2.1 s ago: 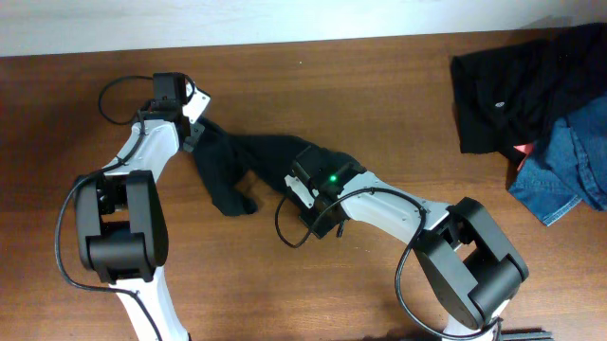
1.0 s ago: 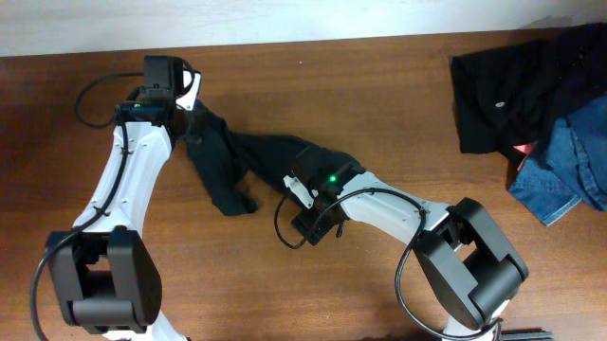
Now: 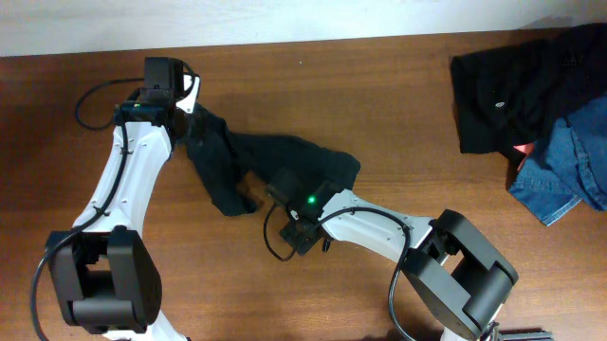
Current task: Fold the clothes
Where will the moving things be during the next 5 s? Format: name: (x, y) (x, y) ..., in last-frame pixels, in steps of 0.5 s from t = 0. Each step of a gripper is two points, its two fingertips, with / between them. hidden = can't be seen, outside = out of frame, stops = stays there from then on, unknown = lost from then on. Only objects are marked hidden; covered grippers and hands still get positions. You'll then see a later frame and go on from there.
robot's left gripper: (184, 126)/(184, 126) (184, 126)/(184, 126) (184, 125)/(184, 125) (184, 125)/(184, 125) (184, 125)/(184, 125) (184, 125)/(184, 125) (184, 125)/(184, 125) (184, 125)/(184, 125) (184, 125)/(184, 125) (184, 123)/(184, 123) (174, 95)/(174, 95)
robot's right gripper: (298, 237)/(327, 208) (308, 218)/(342, 193) (306, 221)/(339, 197) (309, 227)/(341, 203) (312, 224)/(338, 204) (306, 232)/(335, 209) (301, 232)/(331, 204) (307, 223)/(340, 199) (315, 218)/(331, 205) (323, 213)/(323, 212) (336, 159)/(336, 159)

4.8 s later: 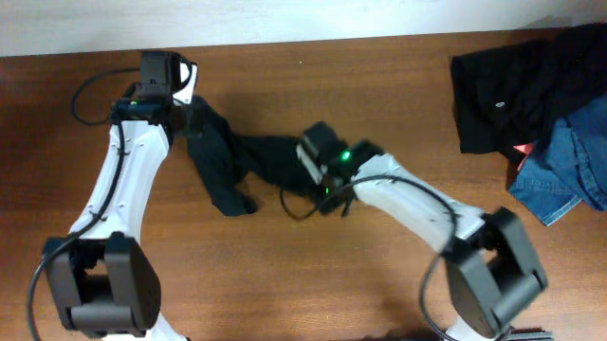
robot's left gripper: (182, 110)/(182, 110) (168, 90)/(168, 90) (170, 99)/(170, 99) stops
robot's right gripper: (327, 190)/(327, 190) (362, 151)/(362, 151) (318, 187)/(336, 175) (318, 188)/(333, 173) (320, 188)/(330, 175) (320, 193)/(330, 180) (319, 199)/(332, 181) (329, 196)/(329, 195) (320, 174)/(326, 167) (316, 182)/(327, 166) (317, 194)/(329, 179)

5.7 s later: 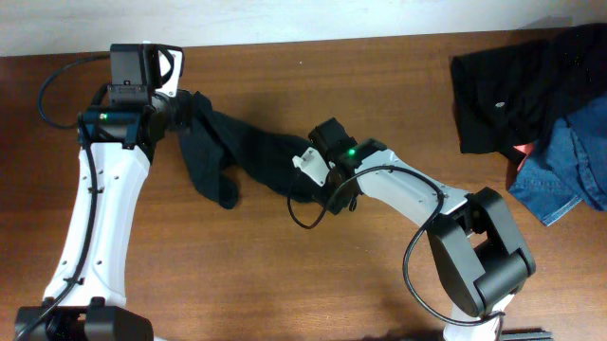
robot's right gripper: (321, 202)/(330, 190) (319, 207)/(333, 188) (320, 204)/(331, 189) (320, 206)/(331, 191) (325, 199)/(326, 197) (325, 196)/(325, 196) (321, 184)/(321, 184) (324, 168)/(324, 168) (333, 163)/(333, 163) (327, 167)/(331, 163) (321, 179)/(336, 164)

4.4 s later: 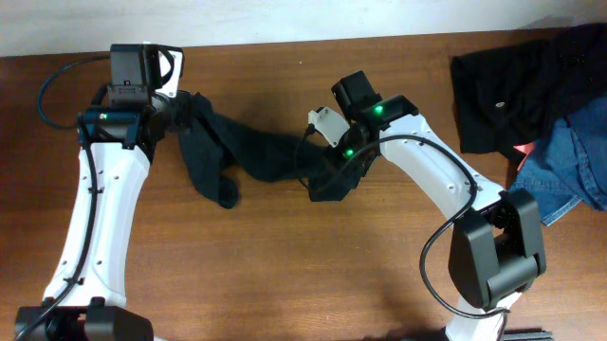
robot's right gripper: (328, 166)/(331, 163) (322, 175)/(334, 163) (324, 190)/(337, 174) (326, 189)/(335, 176) (329, 196)/(335, 186) (325, 200)/(337, 180) (322, 192)/(331, 178) (322, 191)/(331, 179) (323, 187)/(333, 174) (325, 189)/(335, 178) (331, 185)/(331, 184)

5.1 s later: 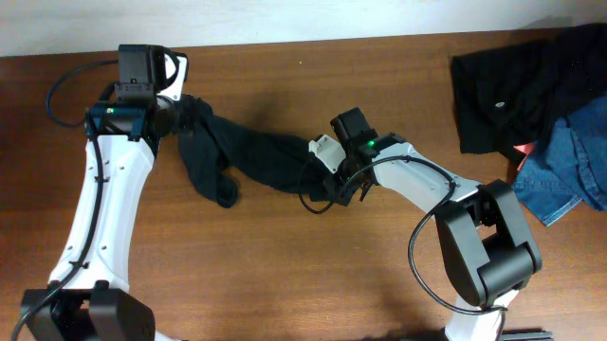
dark T-shirt with white logo: (265, 159) (266, 155) (267, 150) (268, 146) (278, 124) (283, 112) (280, 101) (277, 73) (280, 45) (264, 19) (283, 41)
robot's left gripper: (174, 110)/(174, 110) (174, 106)/(174, 106) (169, 93)/(169, 93) (164, 86)/(164, 86) (145, 50)/(145, 50) (146, 40)/(146, 40) (123, 14)/(123, 14) outside outside outside outside
robot's right gripper: (331, 185)/(331, 184) (332, 180)/(332, 180) (334, 156)/(334, 156) (362, 120)/(362, 120) (398, 84)/(398, 84) (415, 46)/(415, 46) (420, 36)/(420, 36) outside outside outside outside

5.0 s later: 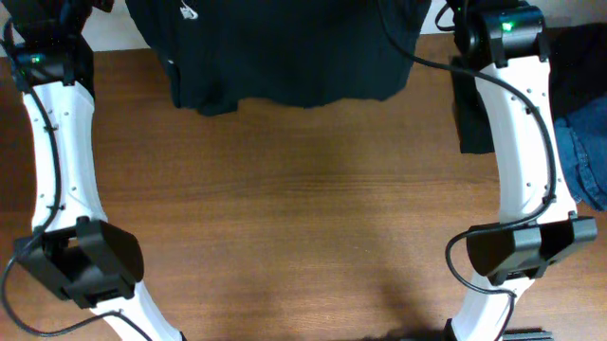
dark T-shirt with white logo: (283, 41) (275, 40) (280, 75) (285, 106) (288, 128) (289, 141) (289, 148) (288, 154) (288, 157) (289, 161) (290, 167)
robot's left gripper: outside outside (134, 54)/(134, 54) (146, 113)/(146, 113) (164, 144)/(164, 144) (197, 202)/(197, 202) (190, 223)/(190, 223) (162, 218)/(162, 218) (166, 230)/(166, 230) (167, 237)/(172, 236) (154, 207)/(183, 201)
robot's right gripper: outside outside (421, 37)/(421, 37) (411, 104)/(411, 104) (400, 161)/(400, 161) (386, 184)/(386, 184) (389, 217)/(389, 217) (417, 211)/(417, 211) (417, 211)/(417, 211) (412, 211)/(423, 210) (396, 197)/(437, 195)

